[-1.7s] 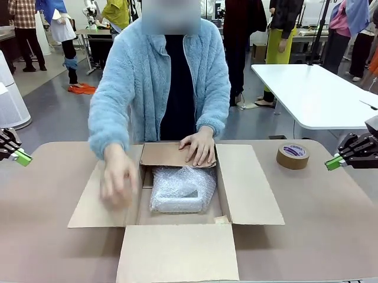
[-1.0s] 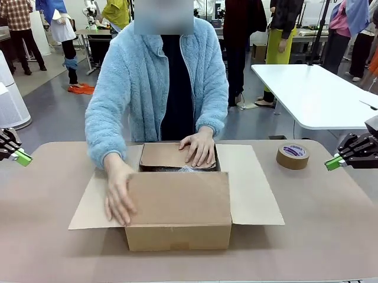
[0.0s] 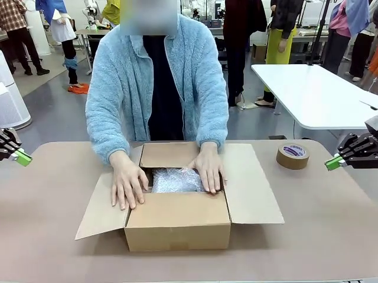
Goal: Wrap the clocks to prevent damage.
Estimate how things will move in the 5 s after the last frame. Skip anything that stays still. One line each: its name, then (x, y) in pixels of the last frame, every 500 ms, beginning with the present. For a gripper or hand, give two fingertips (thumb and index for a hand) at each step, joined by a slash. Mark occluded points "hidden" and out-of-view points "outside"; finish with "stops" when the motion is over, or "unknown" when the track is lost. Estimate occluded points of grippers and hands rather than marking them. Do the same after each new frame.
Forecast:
hand on the left: (146, 189)/(142, 202) (148, 148)/(143, 151) (149, 141)/(147, 146) outside outside outside outside outside outside outside outside
robot's left gripper: (29, 163)/(29, 163) (29, 163)/(29, 163) (29, 163)/(29, 163) (29, 163)/(29, 163) (29, 163)/(29, 163) (29, 163)/(29, 163) (41, 169)/(41, 168) (71, 181)/(71, 181) (80, 183)/(80, 183) (81, 183)/(81, 183) (94, 182)/(94, 182)

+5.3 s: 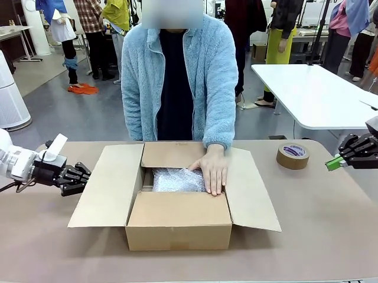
hand on the right: (188, 169)/(209, 192) (188, 169)/(209, 192) (188, 169)/(209, 192) (188, 170)/(209, 193) (188, 170)/(208, 193) (187, 170)/(206, 193) (195, 129)/(200, 138) outside outside outside outside
robot's left gripper: (102, 187)/(102, 187) (106, 180)/(106, 179) (113, 175)/(113, 175) (133, 162)/(133, 162) (148, 172)/(148, 172) (153, 178)/(153, 178) stops
robot's right gripper: (328, 167)/(328, 167) (328, 167)/(328, 167) (328, 167)/(328, 167) (328, 167)/(328, 167) (328, 167)/(328, 167) (328, 167)/(328, 167) (328, 167)/(328, 167) (328, 167)/(328, 167) (328, 167)/(328, 167) (327, 166)/(327, 167) (300, 172)/(300, 172)

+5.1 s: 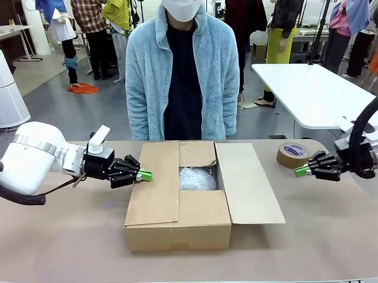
brown tape roll: (292, 156) (292, 156) (292, 156) (288, 154) (236, 129) (219, 122) (218, 122) (217, 122) (212, 120) (206, 115) (202, 111)
hand on the left: outside outside outside outside outside outside outside outside (158, 144)/(154, 149) (183, 123)/(181, 129) (195, 102)/(196, 112)
hand on the right: outside (240, 144)/(245, 148) (276, 147)/(288, 149) (272, 150)/(285, 148) (232, 116)/(241, 120) (219, 107)/(226, 114) (218, 108)/(224, 114) (217, 108)/(223, 115) (213, 105)/(219, 114) (207, 101)/(211, 111) (202, 98)/(206, 107)
robot's right gripper: (295, 173)/(295, 173) (286, 173)/(286, 173) (287, 175)/(287, 175) (275, 185)/(275, 185) (259, 194)/(259, 194) (255, 192)/(255, 193) (250, 179)/(250, 179) (232, 166)/(232, 166) (211, 178)/(211, 178) stops

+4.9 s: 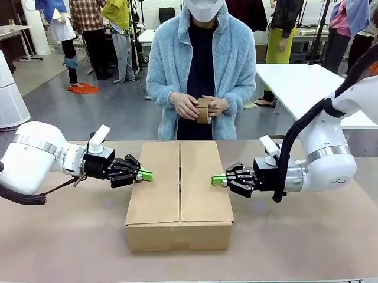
brown tape roll: (204, 111) (194, 113) (180, 113) (178, 141) (178, 152) (178, 159) (179, 162) (179, 163) (178, 154) (177, 141) (176, 133)
hand on the left: (197, 102)/(198, 113) (188, 103)/(188, 110) (175, 106)/(174, 112) (169, 148)/(166, 158) (174, 205)/(169, 212) (178, 231)/(175, 238) (179, 241)/(174, 250) (197, 226)/(183, 242) (202, 219)/(185, 240) (203, 216)/(185, 239) (203, 215)/(185, 239)
hand on the right: (203, 96)/(209, 106) (197, 104)/(197, 109) (180, 94)/(185, 107) (178, 121)/(185, 131) (175, 135)/(187, 144) (177, 146)/(189, 154) (178, 150)/(190, 157) (178, 151)/(190, 158) (174, 138)/(186, 147) (177, 124)/(183, 135) (177, 119)/(182, 128)

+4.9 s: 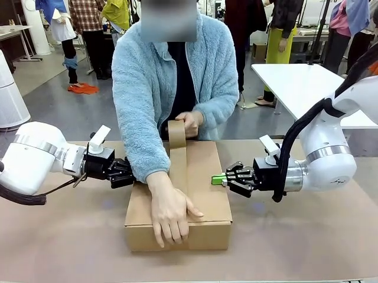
brown tape roll: (177, 134) (176, 129) (178, 129) (179, 136) (180, 140) (181, 138) (225, 135) hidden hidden (284, 157) (284, 157)
hand on the left: (203, 215)/(185, 239) (203, 215)/(185, 238) (203, 213)/(185, 238) (203, 209)/(187, 234) (202, 183)/(191, 205) (186, 139)/(190, 149) (182, 140)/(187, 149) (165, 141)/(166, 148) (149, 142)/(146, 147) (144, 142)/(141, 149) (144, 142)/(140, 150)
hand on the right: (176, 119)/(182, 128) (180, 120)/(182, 129) (177, 119)/(185, 124) (178, 128)/(185, 133) (178, 134)/(185, 139) (180, 130)/(187, 138) (218, 123)/(230, 128) (237, 128)/(254, 129) (242, 136)/(257, 136) (222, 142)/(226, 148) (221, 142)/(226, 150)
robot's left gripper: (152, 178)/(152, 177) (152, 178)/(152, 177) (152, 178)/(152, 177) (152, 178)/(152, 177) (152, 178)/(152, 177) (152, 178)/(152, 177) (152, 178)/(152, 177) (152, 177)/(152, 177) (124, 154)/(124, 154) (83, 148)/(83, 148) (65, 145)/(65, 144)
robot's right gripper: (212, 180)/(212, 180) (212, 180)/(212, 180) (212, 180)/(212, 180) (212, 180)/(212, 180) (212, 180)/(212, 180) (212, 180)/(212, 180) (212, 180)/(212, 180) (213, 179)/(213, 179) (245, 169)/(245, 170) (281, 143)/(281, 143) (283, 144)/(284, 145)

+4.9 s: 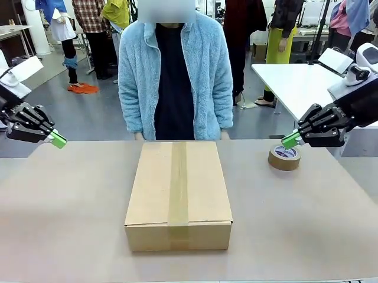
cardboard box: (179, 195) (179, 195) (179, 195) (187, 174) (197, 147) (225, 120) (269, 95) (293, 85) (311, 88) (328, 91) (331, 93)
hand on the left: (145, 142)/(141, 149) (142, 144)/(139, 156) (140, 145)/(137, 164) (147, 131)/(145, 151) (158, 113)/(156, 133) (182, 97)/(184, 116) (226, 86)/(236, 101) (262, 81)/(274, 94) (290, 84)/(298, 97) (317, 87)/(321, 100) (314, 90)/(318, 100)
hand on the right: (222, 141)/(227, 148) (219, 143)/(225, 157) (216, 145)/(224, 165) (215, 130)/(224, 150) (215, 112)/(225, 128) (225, 93)/(237, 105) (242, 79)/(256, 81) (252, 75)/(265, 71) (272, 74)/(283, 73) (292, 74)/(301, 75) (292, 77)/(300, 79)
robot's left gripper: (64, 144)/(64, 144) (67, 145)/(68, 145) (67, 145)/(67, 145) (67, 145)/(67, 145) (63, 148)/(66, 143) (54, 150)/(64, 136) (50, 151)/(63, 134) (50, 151)/(63, 134) (51, 136)/(62, 124) (48, 120)/(61, 111) (45, 121)/(58, 112)
robot's right gripper: (284, 145)/(284, 145) (284, 140)/(284, 141) (285, 140)/(285, 141) (284, 140)/(285, 141) (286, 131)/(293, 149) (286, 137)/(293, 153) (287, 136)/(297, 155) (288, 136)/(297, 155) (294, 122)/(304, 132) (307, 109)/(320, 115) (313, 108)/(318, 117)

